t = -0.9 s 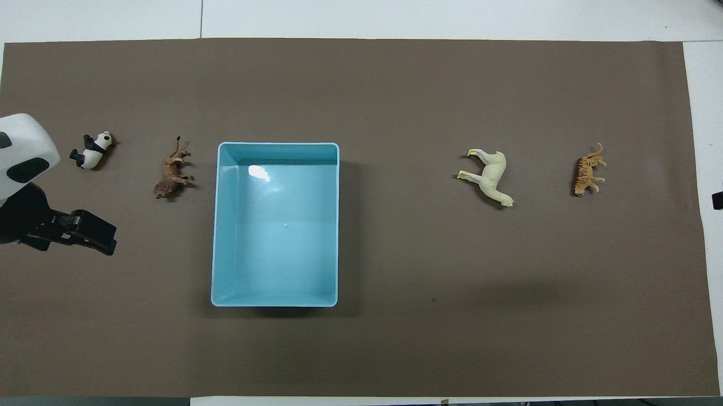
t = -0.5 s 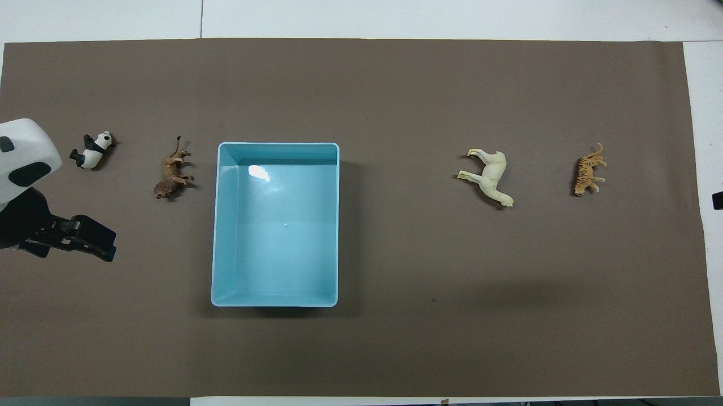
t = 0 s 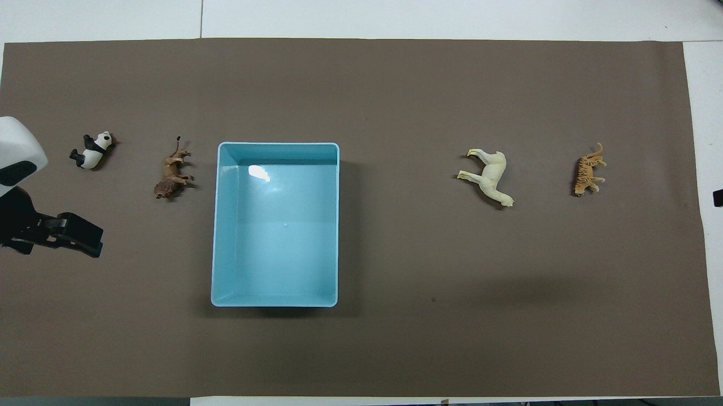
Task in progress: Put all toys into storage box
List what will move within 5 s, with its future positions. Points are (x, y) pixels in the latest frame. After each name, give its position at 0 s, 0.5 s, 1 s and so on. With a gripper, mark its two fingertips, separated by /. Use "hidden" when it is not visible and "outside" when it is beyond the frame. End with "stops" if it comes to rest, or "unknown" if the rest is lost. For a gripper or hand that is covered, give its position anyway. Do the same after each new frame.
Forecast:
brown toy lion: (173, 174) (173, 174) (173, 174) (173, 174) (174, 174) (161, 158) (215, 180) (298, 229) (315, 246) hidden hidden
orange toy tiger: (589, 171) (589, 171) (589, 171) (589, 171) (589, 171) (592, 168) (613, 152) (626, 134) (559, 135) hidden hidden
robot's left gripper: (93, 249)/(28, 247) (126, 179)/(69, 176) (167, 163)/(123, 159) (189, 174)/(150, 171) (192, 180)/(160, 178) (176, 168)/(158, 168) (201, 165)/(176, 168) (247, 193)/(194, 194) (91, 163)/(45, 148) (99, 164)/(64, 144) (100, 158)/(64, 139)
robot's right gripper: outside/(722, 198) (704, 170)/(652, 167) (643, 170)/(600, 166) (621, 167)/(580, 164) (602, 166)/(569, 164) (591, 166)/(577, 166) (609, 148)/(594, 148) (633, 132)/(614, 131) (559, 136)/(539, 133) (346, 176)/(328, 170) (295, 192)/(271, 179)

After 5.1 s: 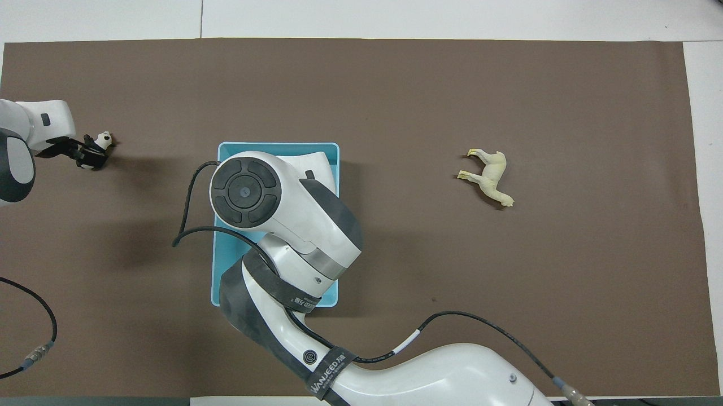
black and white toy panda: (93, 151) (94, 151) (96, 148) (93, 127) (168, 151) (262, 183) (256, 188) hidden hidden (254, 188) (254, 188)
cream toy llama: (489, 177) (489, 177) (489, 177) (489, 177) (489, 177) (493, 173) (487, 152) hidden hidden (295, 192) (295, 192)
orange toy tiger: hidden (285, 200) (285, 200) (285, 200) (285, 200) (301, 208) (315, 215) hidden hidden (315, 215) (315, 215)
robot's left gripper: (100, 157)/(64, 138) (104, 155)/(71, 139) (102, 151)/(84, 143) (101, 129)/(81, 125) (179, 141)/(155, 144) (267, 183)/(230, 191) (158, 145)/(104, 150) (68, 180)/(0, 187) (59, 204)/outside (63, 205)/outside (68, 205)/(0, 207)
robot's right gripper: (300, 195)/(271, 179) (422, 155)/(379, 130) (515, 148)/(475, 127) (519, 176)/(481, 163) (507, 182)/(475, 171) (501, 176)/(483, 171) (460, 153)/(439, 145) (293, 187)/(273, 178) (291, 207)/(252, 179) (460, 129)/(412, 98) (625, 115)/(572, 110)

